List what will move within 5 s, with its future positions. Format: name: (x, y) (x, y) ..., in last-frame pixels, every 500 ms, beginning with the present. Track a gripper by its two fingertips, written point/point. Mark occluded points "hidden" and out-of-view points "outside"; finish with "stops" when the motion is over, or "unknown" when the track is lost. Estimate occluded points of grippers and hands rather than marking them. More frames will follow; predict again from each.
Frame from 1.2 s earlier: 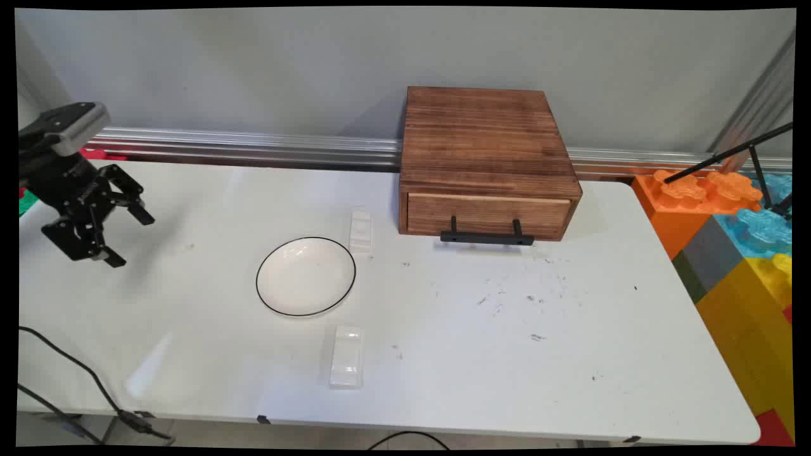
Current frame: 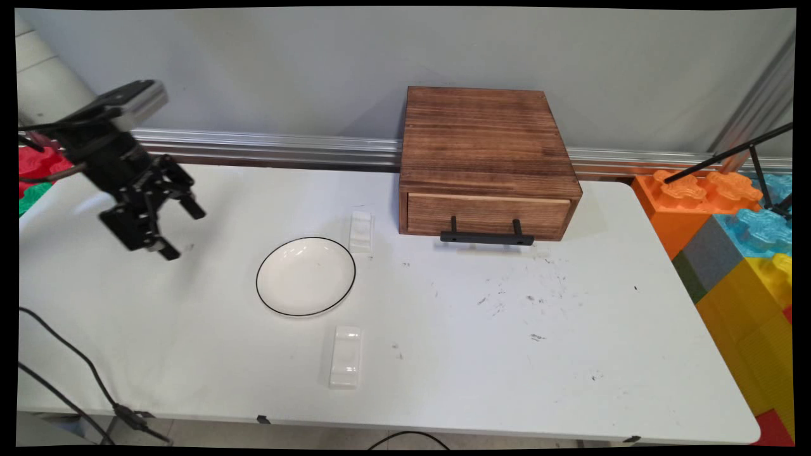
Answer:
black robot gripper: (175, 256)/(201, 215) (269, 245)/(282, 205) (357, 239)/(360, 198) (400, 241)/(398, 201) (436, 245)/(430, 204) (473, 249)/(463, 208) (479, 259)/(468, 218) (482, 269)/(472, 228) (486, 283)/(476, 240) (490, 301)/(479, 254) (494, 321)/(482, 269)

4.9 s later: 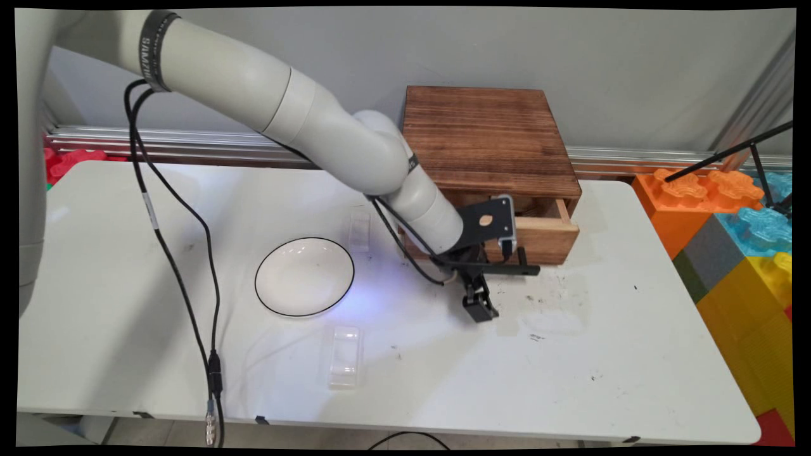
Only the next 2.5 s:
wooden drawer with black handle: (489, 228) (491, 240) (494, 253) (497, 265) (500, 274) (501, 279)
metal table knife: hidden (483, 209) (485, 227) (487, 245) (488, 256) (489, 262)
metal fork: hidden (495, 238) (499, 259) (502, 280) (505, 294) (507, 300)
white cutlery rest: hidden (502, 219) (504, 238) (506, 256) (508, 267) (509, 272)
black robot gripper: (493, 317)/(482, 266) (499, 348)/(486, 292) (505, 380)/(491, 320) (511, 409)/(495, 347) (517, 427)/(499, 365) (521, 436)/(502, 375)

